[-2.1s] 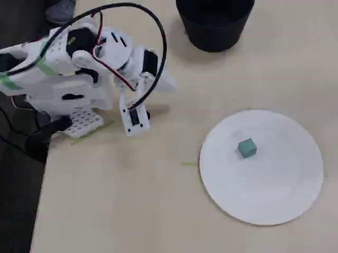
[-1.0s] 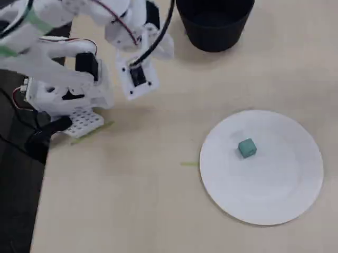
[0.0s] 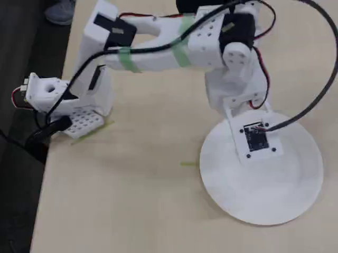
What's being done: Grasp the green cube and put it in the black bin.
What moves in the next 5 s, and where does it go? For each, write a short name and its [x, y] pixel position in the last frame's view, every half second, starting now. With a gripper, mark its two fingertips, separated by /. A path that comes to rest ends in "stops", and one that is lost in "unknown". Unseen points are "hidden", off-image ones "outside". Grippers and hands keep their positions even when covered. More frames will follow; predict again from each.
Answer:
green cube: hidden [247, 148] [247, 148] [248, 148] [249, 148] [249, 148] hidden hidden hidden [207, 8] [206, 15]
white robot gripper: [236, 130]/[257, 122] [242, 139]/[265, 130] [243, 145]/[266, 135] [244, 149]/[263, 140] [243, 150]/[259, 143] [243, 142]/[256, 137] [240, 98]/[255, 93] [239, 62]/[253, 58] outside outside [190, 86]/[189, 82]

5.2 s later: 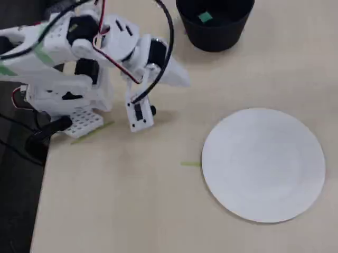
white robot gripper: [190, 86]/[189, 82] [183, 102]/[183, 98] [182, 98]/[182, 94] [164, 108]/[165, 104] [172, 102]/[172, 98] [184, 95]/[183, 90] [187, 93]/[186, 89] [190, 92]/[189, 87] stops

